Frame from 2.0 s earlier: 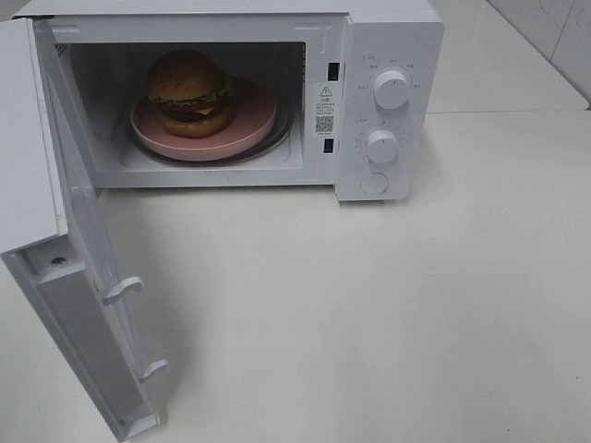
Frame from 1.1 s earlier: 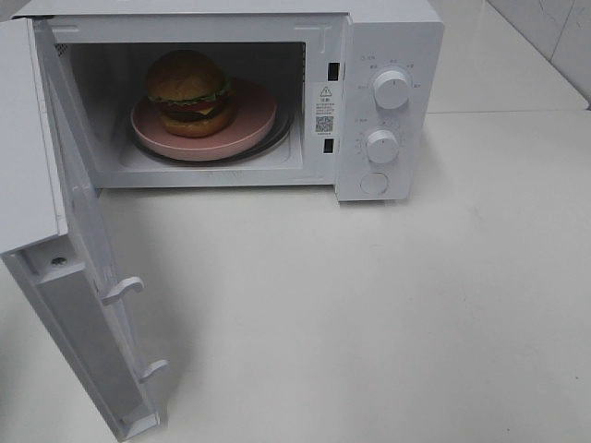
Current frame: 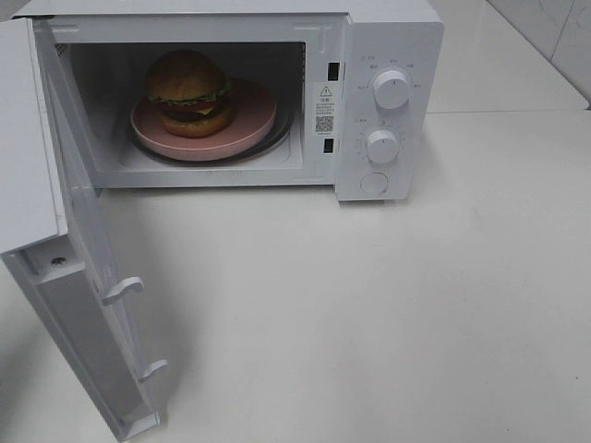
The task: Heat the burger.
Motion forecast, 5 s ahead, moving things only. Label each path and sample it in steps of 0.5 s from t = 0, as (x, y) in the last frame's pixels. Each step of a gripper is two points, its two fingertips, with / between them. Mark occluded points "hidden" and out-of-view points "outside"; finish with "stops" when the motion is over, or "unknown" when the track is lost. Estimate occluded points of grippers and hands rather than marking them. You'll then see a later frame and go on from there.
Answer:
white microwave door: (66, 224) (66, 224) (114, 212) (161, 174) (180, 149) (186, 129) (187, 115) stops
left gripper: outside outside (54, 162)/(57, 170) (114, 143)/(119, 151) (160, 120)/(165, 128) (204, 100)/(209, 106) (245, 79)/(251, 82) (269, 79)/(276, 83) (251, 84)/(259, 89) (247, 234)/(254, 234) (227, 344)/(235, 341)

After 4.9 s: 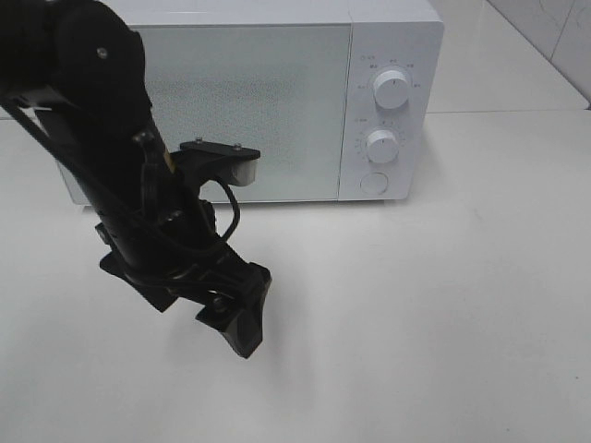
left gripper: (244, 353)/(251, 351) (128, 284)/(135, 282) (28, 224)/(35, 221) outside outside outside outside outside outside outside outside

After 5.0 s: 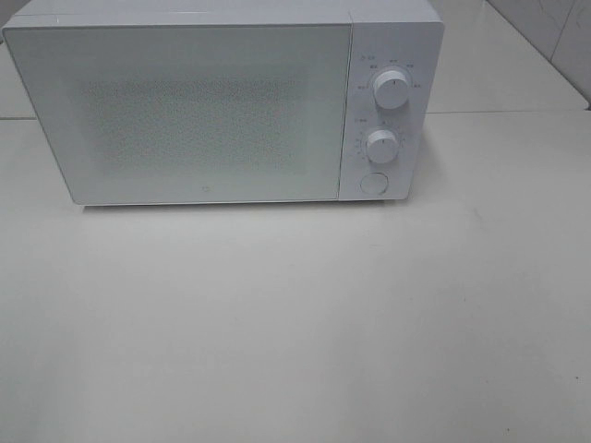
right gripper: outside outside outside outside outside (566, 79)/(589, 81) (512, 124)/(551, 130) (458, 168)/(514, 179) (422, 174)/(480, 183) (393, 174)/(446, 182) (377, 150)/(427, 157)

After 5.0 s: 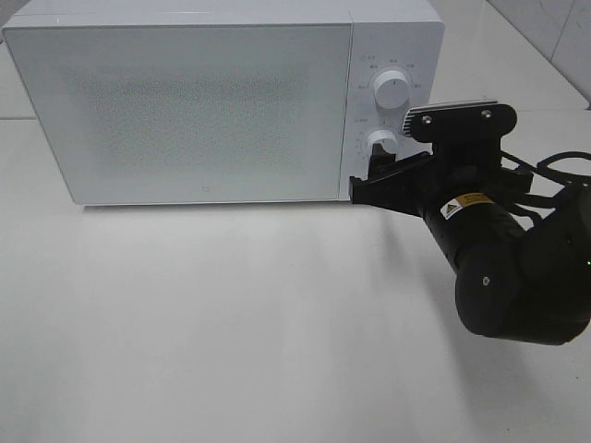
right gripper: (377, 150)/(427, 157) (365, 143)/(413, 148) (347, 145)/(393, 149) (356, 142)/(401, 145) (360, 139)/(401, 144) (366, 137)/(398, 148) (371, 135)/(394, 152) (376, 134)/(389, 155) (380, 133)/(383, 158) (385, 132)/(378, 162) (384, 128)/(378, 164)

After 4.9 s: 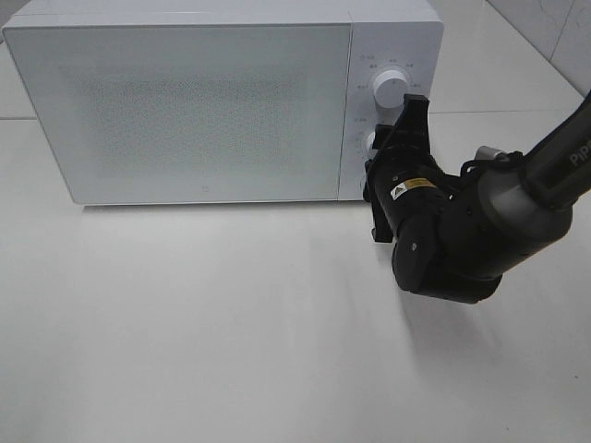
right gripper: (383, 131)/(378, 162) (387, 116)/(380, 172) (375, 132)/(368, 172) (381, 179)/(388, 150) (428, 213)/(456, 206) (485, 232)/(502, 229) outside outside outside outside outside

